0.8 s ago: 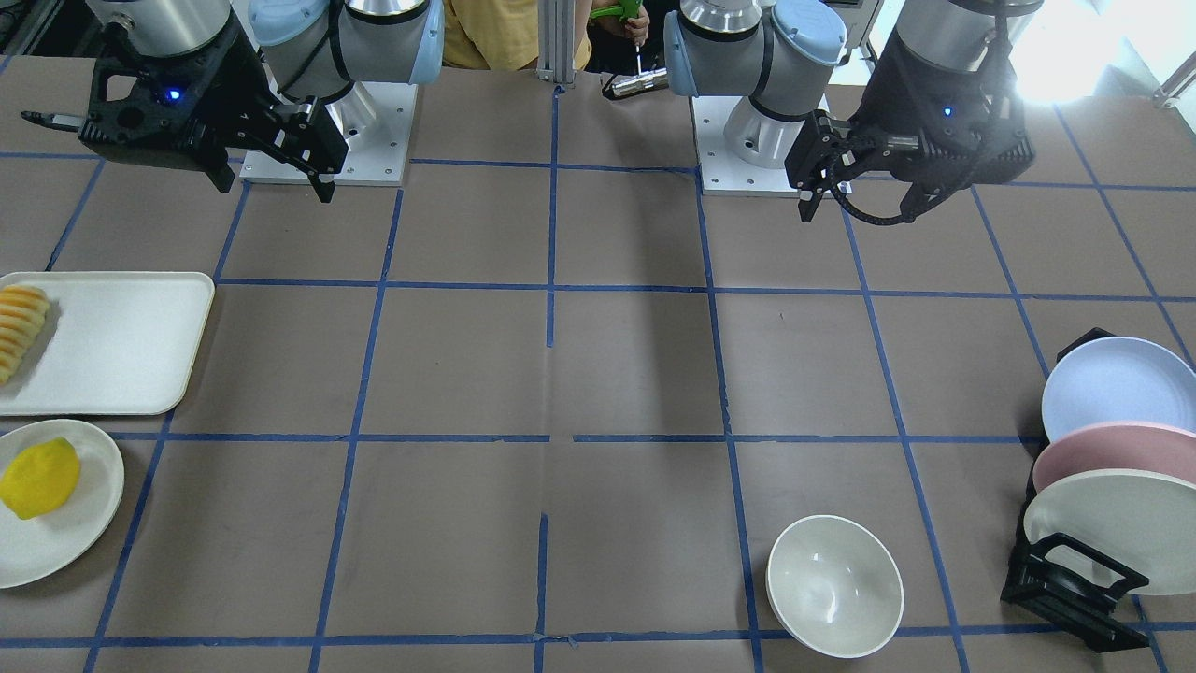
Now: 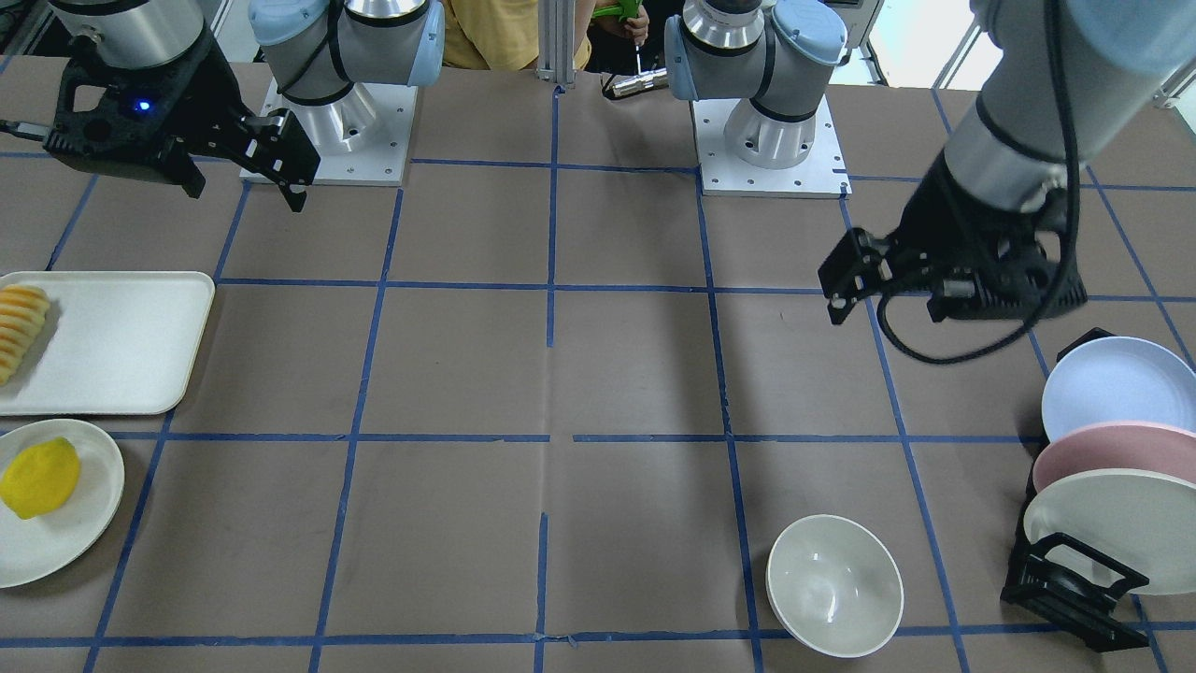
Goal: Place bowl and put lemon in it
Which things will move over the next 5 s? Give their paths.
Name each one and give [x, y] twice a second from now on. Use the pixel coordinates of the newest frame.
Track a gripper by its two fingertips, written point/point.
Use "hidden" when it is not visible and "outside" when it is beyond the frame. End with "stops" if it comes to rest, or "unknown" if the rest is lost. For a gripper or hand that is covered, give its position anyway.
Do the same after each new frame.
white bowl: [835, 585] [835, 585] [837, 586] [840, 588] [840, 588] [823, 586] [754, 551] [670, 506] [598, 468] [556, 443] [552, 440]
yellow lemon: [39, 477] [39, 477] [39, 477] [39, 477] [39, 477] [39, 477] [45, 449] [53, 412] [86, 382] [182, 367] [243, 361]
robot's left gripper: [928, 316]/[837, 318] [987, 492]/[904, 489] [967, 573]/[891, 572] [930, 597]/[869, 601] [877, 584]/[873, 585] [867, 575]/[867, 575] [848, 557]/[848, 557] [757, 524]/[757, 524] [648, 459]/[648, 459] [611, 440]/[611, 440] [610, 434]/[600, 435]
robot's right gripper: [296, 207]/[202, 194] [150, 288]/[59, 272] [95, 392]/[9, 380] [75, 455]/outside [67, 488]/outside [72, 491]/outside [60, 475]/[12, 467] [49, 420]/outside [119, 394]/[66, 388] [211, 371]/[155, 365] [277, 351]/[222, 345]

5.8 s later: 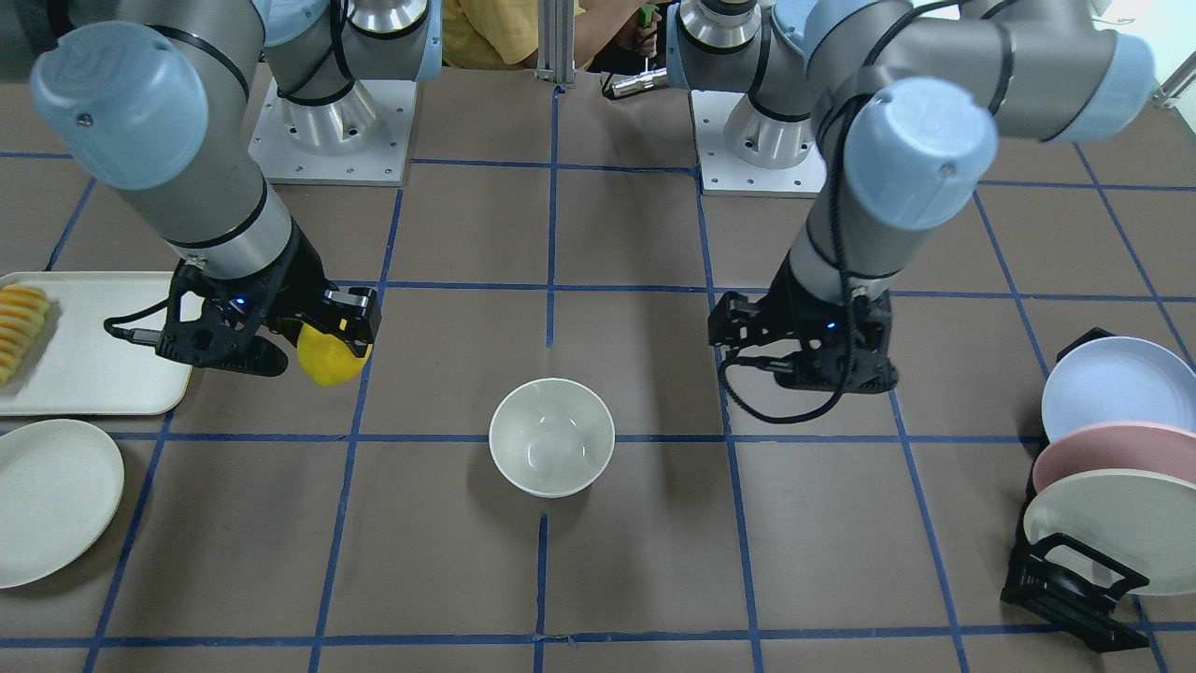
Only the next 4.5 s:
yellow lemon: [333, 351] [433, 382] [476, 400] [513, 416] [550, 432] stops
robot's left gripper: [823, 357]/[738, 352] [915, 281]/[822, 274] [884, 263]/[790, 256] [866, 249]/[772, 238] [880, 243]/[785, 234] [889, 231]/[795, 225] stops
robot's right gripper: [364, 349]/[312, 341] [456, 379]/[408, 368] [543, 423]/[497, 412] [559, 435]/[516, 426] [571, 424]/[529, 420] [576, 430]/[532, 427] [589, 435]/[520, 433] [520, 406]/[442, 396] [387, 295]/[301, 277] [319, 239]/[233, 216]

